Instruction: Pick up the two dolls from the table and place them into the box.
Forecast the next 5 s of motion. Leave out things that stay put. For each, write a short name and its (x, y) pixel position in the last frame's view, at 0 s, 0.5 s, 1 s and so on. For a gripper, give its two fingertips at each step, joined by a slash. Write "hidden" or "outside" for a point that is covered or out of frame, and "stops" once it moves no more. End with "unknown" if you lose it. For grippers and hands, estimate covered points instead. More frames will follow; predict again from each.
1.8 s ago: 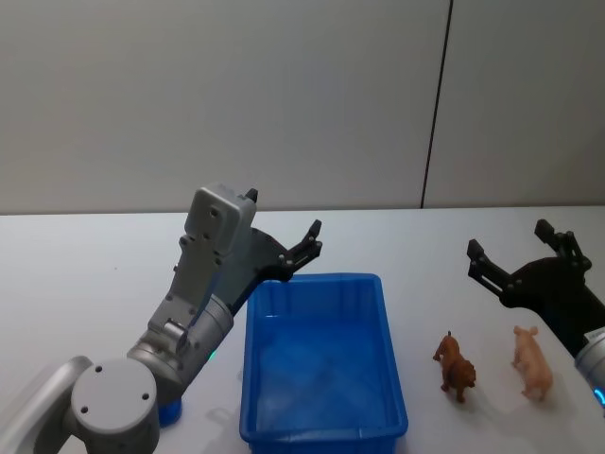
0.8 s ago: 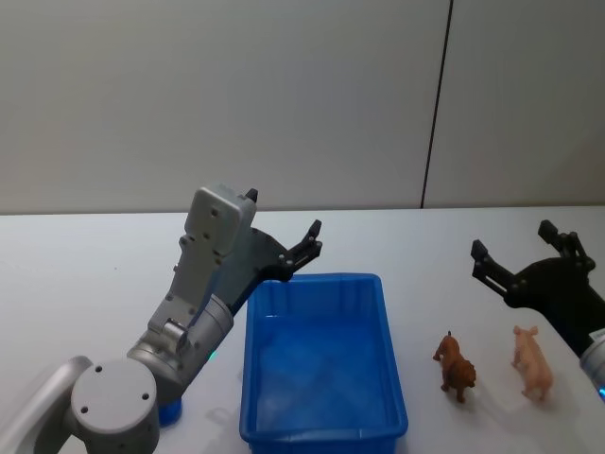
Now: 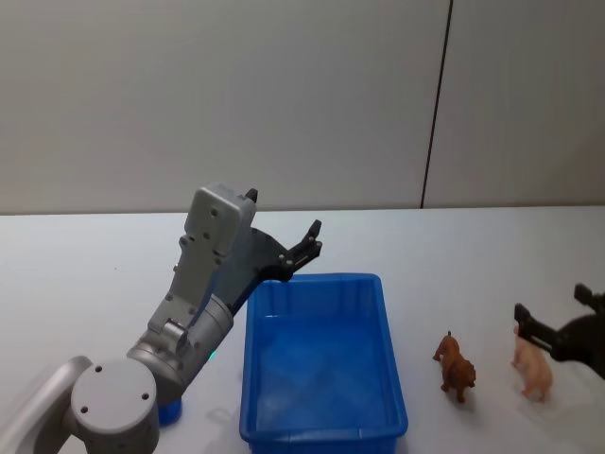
pink toy pig: (532, 363) (532, 363) (532, 363) (532, 363) (527, 348) (503, 307) (447, 274) (381, 292) (331, 368) (315, 407) (315, 407)
robot's right gripper: (518, 314)/(575, 294) (519, 363)/(572, 342) (512, 388)/(564, 368) (517, 394)/(553, 381) (526, 384)/(544, 377) (503, 340)/(521, 332) (450, 302)/(467, 290) (379, 330)/(394, 316) (344, 365)/(372, 337) (364, 358)/(408, 320) (410, 359)/(456, 327)

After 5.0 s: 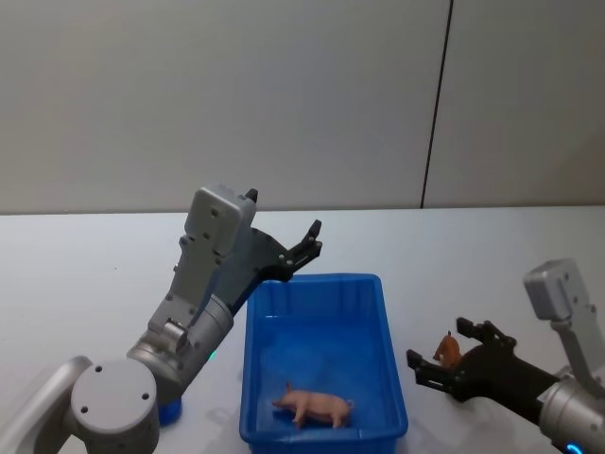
pink toy pig: (315, 407) (315, 407) (315, 407) (315, 407) (315, 407) (315, 407) (309, 409) (305, 411) stops
brown toy lion: (456, 366) (456, 366) (456, 365) (456, 353) (431, 322) (382, 334) (346, 374) (337, 387) (338, 384) stops
robot's left gripper: (254, 191)/(314, 222) (254, 191)/(314, 222) (254, 191)/(314, 222) (254, 191)/(314, 222) (254, 191)/(314, 222) (254, 191)/(314, 222) (254, 191)/(314, 222) (254, 191)/(314, 222) (253, 192)/(313, 222) (212, 207)/(275, 233) (149, 273)/(213, 295)
robot's right gripper: (410, 359)/(456, 327) (437, 381)/(484, 354) (445, 385)/(481, 365) (452, 374)/(473, 363) (432, 341)/(453, 327) (380, 331)/(399, 313) (348, 343)/(383, 308) (378, 327)/(423, 288) (424, 321)/(470, 287) (438, 320)/(485, 287) (442, 319)/(489, 287)

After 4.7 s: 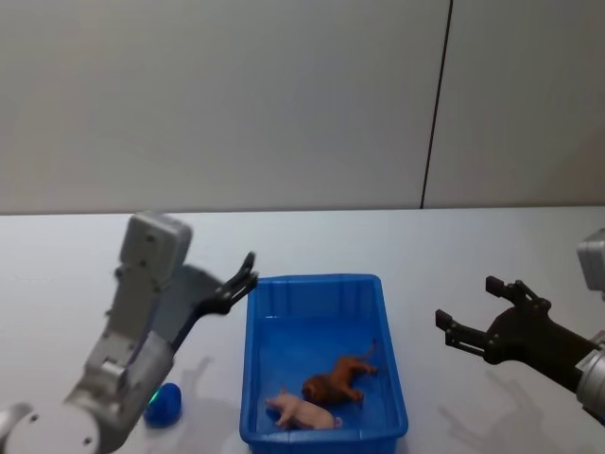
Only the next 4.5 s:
small blue toy: (163, 405) (163, 405) (163, 405) (163, 405) (163, 405) (168, 399) (193, 369) (258, 308) (311, 317) (351, 339)
robot's left gripper: (184, 230)/(248, 254) (135, 300)/(200, 321) (131, 344)/(191, 366) (140, 369)/(194, 391) (145, 383)/(193, 403) (159, 387)/(189, 401) (182, 351)/(208, 365) (250, 273)/(279, 292) (293, 228)/(344, 263) (300, 205)/(352, 238)

